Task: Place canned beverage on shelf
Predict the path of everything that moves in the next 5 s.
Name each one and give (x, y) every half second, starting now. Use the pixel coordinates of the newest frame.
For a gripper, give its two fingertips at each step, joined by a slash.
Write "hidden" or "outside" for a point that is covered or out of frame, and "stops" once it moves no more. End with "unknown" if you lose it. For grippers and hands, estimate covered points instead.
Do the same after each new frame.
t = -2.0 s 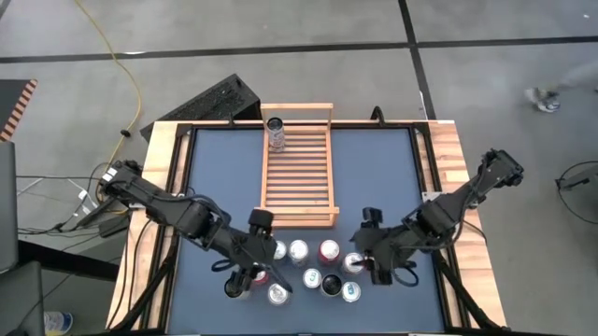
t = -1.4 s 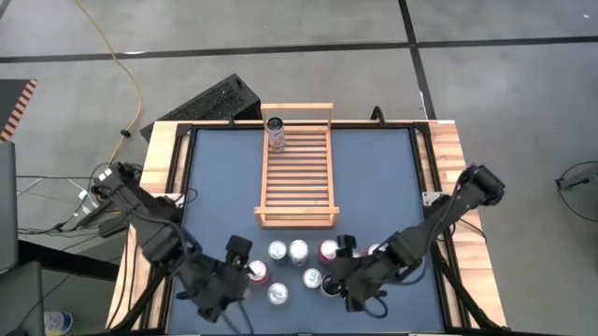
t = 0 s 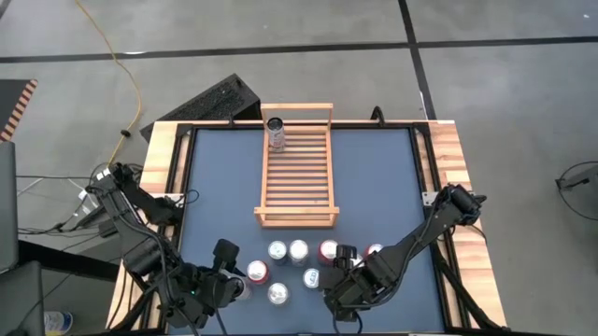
silver can with black lid: hidden hidden (332, 280) (344, 264) (350, 225) (356, 186) (356, 168) (352, 167) (347, 169) stops
robot's left gripper: (246, 277)/(237, 299) (246, 278)/(237, 299) (245, 276)/(236, 298) (245, 276)/(236, 297) (246, 274)/(237, 295) (247, 274)/(237, 295) (242, 273)/(233, 294) (245, 269)/(236, 290) (246, 268)/(238, 289) (247, 266)/(239, 286) (249, 258)/(243, 279)
robot's right gripper: (332, 292)/(333, 272) (331, 288)/(332, 275) (334, 283)/(335, 269) (354, 261)/(356, 247) (363, 220)/(366, 207) (362, 186)/(367, 174) (357, 158)/(363, 149) (354, 165)/(359, 158) (347, 169)/(354, 158) (347, 169)/(354, 156) (356, 165)/(362, 150)

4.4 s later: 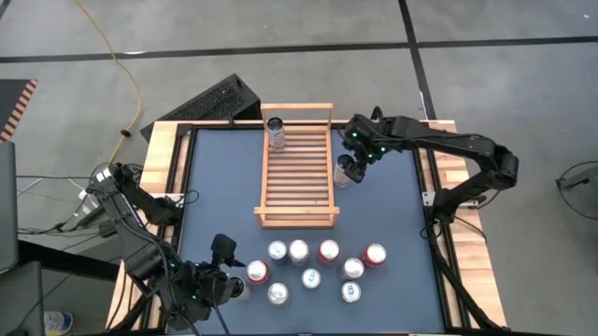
robot's left gripper: (246, 267)/(238, 288) (248, 260)/(242, 280) (247, 229)/(245, 250) (254, 226)/(250, 248) (262, 220)/(258, 242) (268, 214)/(262, 236) (268, 212)/(263, 233) (271, 206)/(266, 227) (271, 204)/(266, 226) (271, 204)/(266, 226) (273, 189)/(271, 211)
robot's right gripper: (346, 170)/(354, 157) (355, 162)/(363, 148) (357, 160)/(361, 145) (355, 166)/(359, 152) (353, 171)/(358, 158) (343, 169)/(348, 156) (340, 166)/(343, 150) (340, 170)/(345, 152) (340, 172)/(346, 156) (343, 172)/(348, 162) (357, 167)/(365, 158)

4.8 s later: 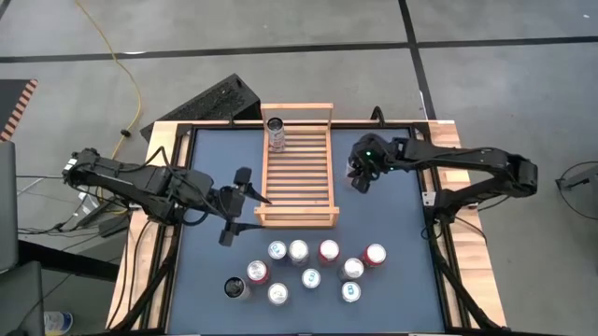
robot's left gripper: (272, 202)/(267, 224) (273, 173)/(275, 193) (273, 169)/(276, 189) (273, 169)/(276, 189) (274, 173)/(275, 193) stops
robot's right gripper: (350, 171)/(356, 161) (357, 165)/(367, 161) (357, 168)/(369, 165) (349, 167)/(362, 162) (349, 167)/(362, 161) (344, 169)/(359, 161) (337, 167)/(352, 157) (357, 174)/(365, 155) stops

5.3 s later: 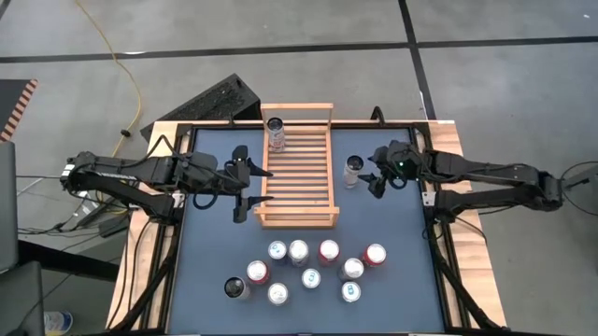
robot's right gripper: (359, 175)/(367, 159) (352, 173)/(359, 156) (347, 176)/(353, 161) (347, 172)/(354, 163) (351, 165)/(362, 160) (347, 166)/(359, 162) (342, 165)/(355, 160) (341, 170)/(356, 162) (340, 169)/(357, 160) (355, 172)/(368, 157) (362, 175)/(369, 157)

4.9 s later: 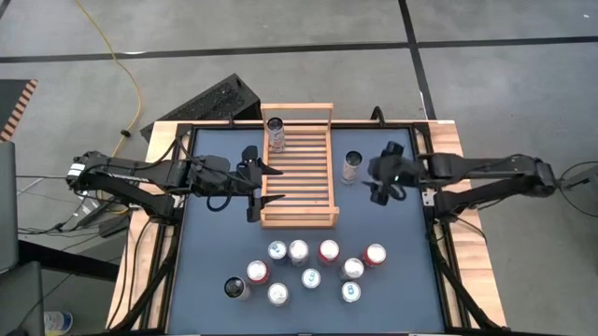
robot's left gripper: (284, 173)/(286, 193) (284, 173)/(286, 193) (284, 173)/(286, 193) (285, 174)/(287, 194) (287, 171)/(290, 191) (287, 171)/(290, 191) (288, 175)/(290, 195) (289, 177)/(290, 197) (291, 176)/(293, 197) (298, 158)/(299, 177) (330, 160)/(327, 178)
robot's right gripper: (363, 179)/(369, 160) (356, 168)/(360, 149) (350, 169)/(352, 150) (348, 167)/(351, 154) (347, 167)/(352, 156) (346, 168)/(353, 157) (345, 172)/(353, 159) (343, 172)/(351, 159) (340, 172)/(347, 158) (354, 159)/(360, 144) (377, 153)/(385, 137)

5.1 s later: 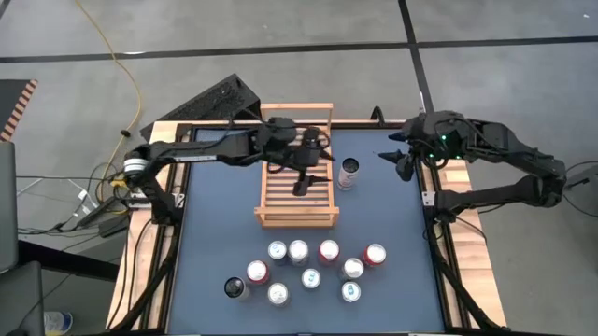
robot's left gripper: (336, 158)/(333, 177) (348, 152)/(347, 169) (350, 149)/(349, 167) (352, 152)/(351, 169) (352, 156)/(351, 173) (352, 160)/(351, 176) (351, 158)/(351, 175) (354, 157)/(354, 176) (356, 154)/(356, 173) (355, 153)/(356, 172) (351, 158)/(351, 176)

